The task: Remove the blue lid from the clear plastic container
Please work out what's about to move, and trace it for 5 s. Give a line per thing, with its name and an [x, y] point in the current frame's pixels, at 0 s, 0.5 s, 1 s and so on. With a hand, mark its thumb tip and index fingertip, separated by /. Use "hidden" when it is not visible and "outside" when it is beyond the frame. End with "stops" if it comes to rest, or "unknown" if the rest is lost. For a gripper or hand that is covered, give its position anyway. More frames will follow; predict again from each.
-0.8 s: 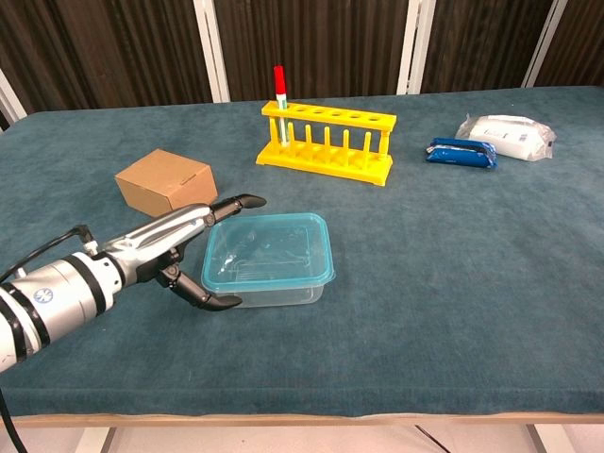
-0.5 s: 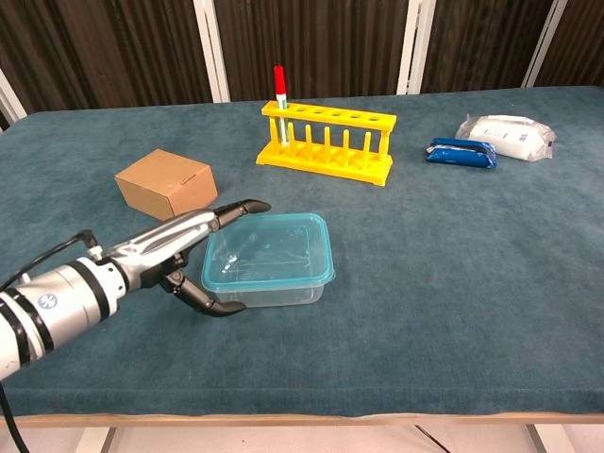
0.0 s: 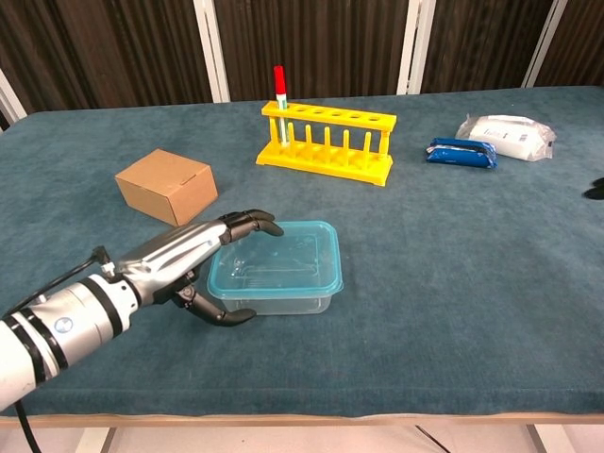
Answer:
blue plastic lid: [276, 259] [280, 260] [281, 261] [280, 261] [279, 261] [280, 260] [280, 259] [273, 258] [267, 257] [264, 259] [260, 256]
left robot hand: [255, 312]/[282, 233] [258, 314]/[286, 234] [260, 315]/[287, 236] [259, 315]/[286, 236] [259, 315]/[286, 236] [258, 315]/[285, 236] [257, 317]/[285, 237] [249, 318]/[278, 236] [243, 318]/[273, 236] [240, 320]/[272, 238] [239, 318]/[268, 230]
right robot hand: outside [378, 310]/[355, 260] [345, 307]/[331, 265] [318, 305]/[313, 270] [316, 303]/[315, 268] [319, 294]/[318, 259] [320, 282]/[320, 246] [306, 275]/[304, 238] [295, 270]/[290, 235] [293, 274]/[287, 249] [284, 274]/[294, 257]

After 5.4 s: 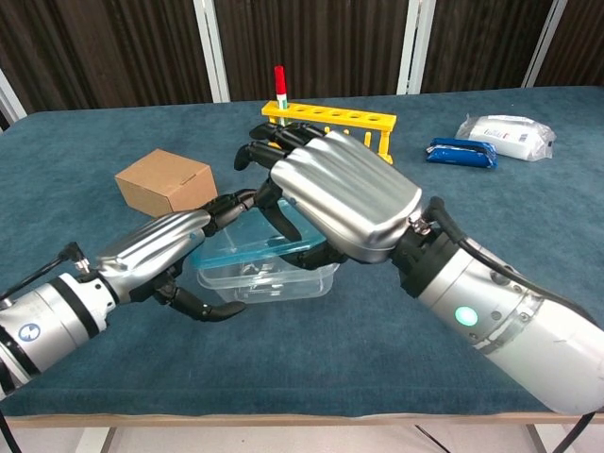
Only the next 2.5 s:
blue plastic lid: [261, 232] [285, 198] [359, 152] [441, 216] [441, 247] [440, 254]
left robot hand: [244, 305]/[264, 198] [225, 288]/[252, 180] [163, 246]/[189, 161] [123, 243]/[148, 158] [102, 247]/[135, 160] outside
right robot hand: [280, 256]/[297, 239] [301, 219]/[327, 204] [377, 179]/[409, 164] [454, 236]/[478, 225] [511, 279]/[454, 181] outside

